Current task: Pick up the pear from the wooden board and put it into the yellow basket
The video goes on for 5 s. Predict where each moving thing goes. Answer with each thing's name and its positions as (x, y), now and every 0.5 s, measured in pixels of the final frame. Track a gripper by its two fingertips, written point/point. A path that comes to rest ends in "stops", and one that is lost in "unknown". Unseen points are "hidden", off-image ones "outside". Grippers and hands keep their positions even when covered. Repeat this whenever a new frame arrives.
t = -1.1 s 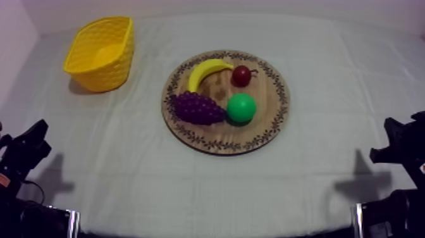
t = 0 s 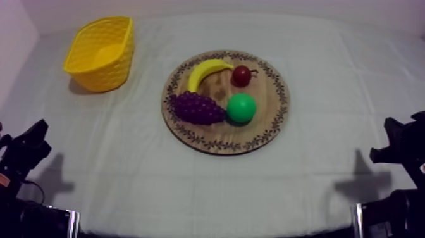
robot's left gripper: (45, 125)/(45, 125) (45, 125)/(45, 125) (38, 121)/(38, 121) (40, 79)/(40, 79) (122, 54)/(122, 54) (174, 124)/(203, 134) (168, 137)/(215, 151) (183, 119)/(231, 129) (208, 99)/(252, 106) (219, 100)/(257, 107) (227, 103)/(257, 110)

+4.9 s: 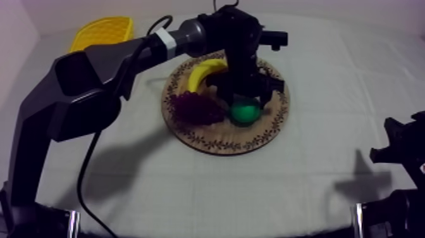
green round toy pear: (245, 110) (201, 73) (157, 36) (115, 18) (92, 35) (94, 60) (98, 56) stops
robot's left gripper: (227, 103)/(257, 110) (221, 94)/(250, 100) (165, 39)/(195, 38) (96, 19)/(121, 13) (82, 48)/(103, 42) (86, 64)/(107, 57) (87, 48)/(101, 44) (79, 34)/(80, 34) (52, 79)/(52, 79) (47, 125)/(47, 125) (47, 127)/(47, 127)

